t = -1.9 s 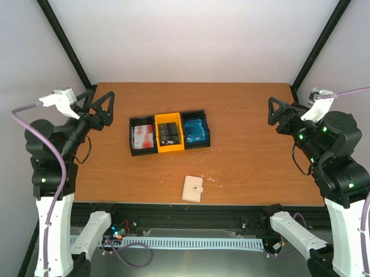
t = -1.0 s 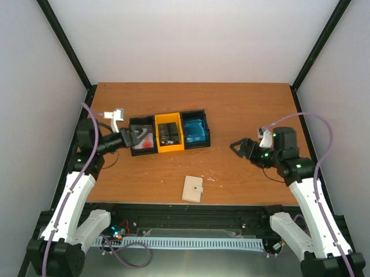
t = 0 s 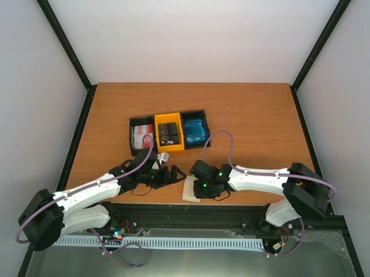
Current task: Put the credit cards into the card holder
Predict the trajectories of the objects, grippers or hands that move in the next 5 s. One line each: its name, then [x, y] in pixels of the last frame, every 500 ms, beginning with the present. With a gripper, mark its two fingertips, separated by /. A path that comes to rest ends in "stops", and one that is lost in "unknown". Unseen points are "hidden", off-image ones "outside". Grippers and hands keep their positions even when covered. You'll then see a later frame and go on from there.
beige card holder: [193, 189] [188, 185] [185, 182] [184, 181] [184, 179] [182, 178] stops
robot's left gripper: [171, 182]/[186, 177] [171, 187]/[185, 181] [176, 186]/[183, 183] [180, 185]/[181, 184] [181, 182]/[181, 182] [179, 181]/[180, 180] [175, 179]/[176, 179] [175, 179]/[176, 178] [175, 179]/[176, 178] [175, 179]/[178, 178] [168, 178]/[183, 173]
robot's right gripper: [195, 194]/[201, 194] [193, 190]/[197, 190] [189, 186]/[193, 187] [187, 185]/[194, 184] [184, 174]/[196, 173] [185, 175]/[195, 174] [200, 175]/[209, 174] [181, 170]/[195, 169] [188, 172]/[196, 171] [189, 173]/[190, 173] [189, 170]/[189, 170]

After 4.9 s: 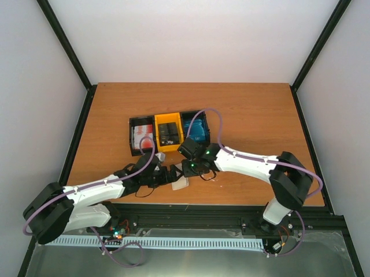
robot's left gripper: [168, 179]/[183, 173] [168, 176]/[182, 170] [167, 179]/[181, 173] [169, 178]/[181, 174] [169, 176]/[183, 171] [172, 179]/[182, 175] [170, 178]/[180, 175] [164, 179]/[175, 175] [159, 175]/[171, 170] [159, 176]/[167, 172] [170, 175]/[173, 173]
robot's right gripper: [188, 171]/[189, 171] [188, 170]/[189, 170] [188, 169]/[188, 169] [189, 169]/[189, 169] [189, 169]/[190, 169] [190, 169]/[190, 169] [198, 168]/[209, 167] [183, 170]/[190, 169] [175, 176]/[183, 174] stops

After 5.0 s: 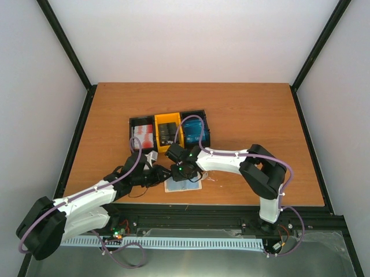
robot's left gripper: [170, 175]/[173, 173] [170, 181]/[172, 179] [167, 179]/[172, 177] [168, 169]/[179, 165] [185, 133]/[199, 136] [190, 127]/[204, 135] [169, 119]/[181, 127] [164, 120]/[172, 127] [166, 126]/[172, 131] [167, 130]/[173, 135] [169, 134]/[173, 138]
robot's right gripper: [175, 177]/[181, 176] [174, 174]/[180, 174] [181, 174]/[187, 173] [190, 154]/[198, 154] [214, 144]/[222, 146] [222, 147]/[231, 149] [211, 148]/[219, 149] [208, 146]/[215, 147] [207, 142]/[215, 143] [208, 142]/[215, 142] [209, 136]/[216, 136]

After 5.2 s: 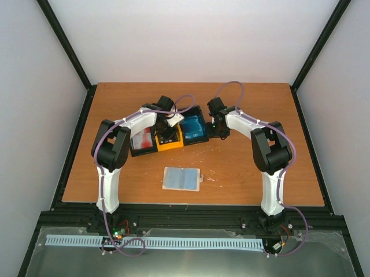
black and yellow three-bin card tray: [168, 131] [168, 134] [168, 134] [168, 134] [168, 135] [168, 139] stops
black credit card: [168, 137] [168, 140] [168, 140] [168, 140] [169, 141] [170, 144] [170, 145] [169, 146] [169, 146] [168, 145] [167, 142]
robot's left gripper: [169, 135]/[173, 139] [170, 138]/[172, 140] [171, 141]/[173, 143] [171, 142]/[174, 144] [171, 140]/[174, 143] [173, 143]/[174, 144] [174, 147]/[177, 148] [171, 152]/[174, 154] [171, 148]/[173, 149] [170, 146]/[172, 148] [171, 144]/[171, 145]
robot's right gripper: [209, 136]/[216, 135] [210, 137]/[217, 136] [210, 137]/[217, 136] [210, 137]/[217, 136] [210, 137]/[217, 136] [210, 137]/[217, 136] [210, 137]/[217, 136] [210, 137]/[217, 136] [210, 137]/[217, 136] [210, 137]/[217, 137] [211, 125]/[219, 125]

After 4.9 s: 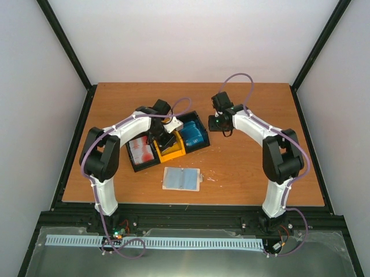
black credit card: [168, 143] [163, 134] [157, 121] [160, 108] [165, 107] [167, 103] [168, 102] [168, 102] [168, 101] [168, 103] [170, 104]
robot's left gripper: [171, 145]/[171, 145] [168, 138]/[168, 138] [156, 119]/[156, 119] [155, 105]/[155, 104] [158, 103]/[158, 103] [156, 103]/[157, 100] [158, 106]/[157, 100] [161, 105]/[160, 102] [161, 105]/[160, 102] [161, 107]/[161, 105] [163, 109]/[164, 107]
robot's right gripper: [211, 127]/[219, 127] [207, 123]/[215, 124] [187, 119]/[197, 121] [166, 110]/[173, 115] [164, 105]/[164, 107] [167, 101]/[166, 102] [168, 104]/[168, 104] [168, 100]/[168, 100] [167, 99]/[167, 99] [167, 101]/[167, 101] [169, 102]/[169, 103]

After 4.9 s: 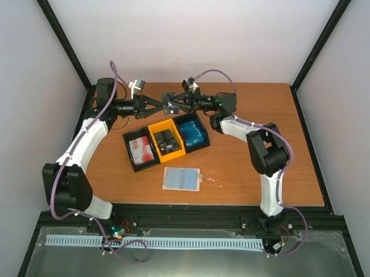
black credit card: [170, 104] [169, 106] [168, 107] [169, 107] [177, 107] [194, 126] [190, 165] [186, 174] [188, 176] [186, 176] [184, 176]
black credit card: [169, 104] [168, 106] [167, 107] [163, 106] [159, 104] [168, 129] [166, 168] [160, 181] [157, 183] [157, 180] [157, 179]
robot's left gripper: [163, 108]/[164, 106] [167, 112]/[167, 111] [165, 111]/[165, 111] [161, 110]/[161, 110] [156, 108]/[156, 108] [166, 130]/[166, 130] [165, 170]/[165, 170] [159, 184]/[159, 184] [156, 186]/[156, 186] [156, 179]/[156, 178] [155, 180]/[156, 180]
robot's right gripper: [169, 102]/[169, 102] [167, 104]/[167, 104] [168, 104]/[168, 105] [170, 103]/[170, 104] [176, 102]/[176, 102] [193, 120]/[193, 120] [190, 161]/[190, 161] [186, 170]/[186, 170] [188, 171]/[188, 171] [184, 170]/[185, 170] [183, 171]/[183, 171]

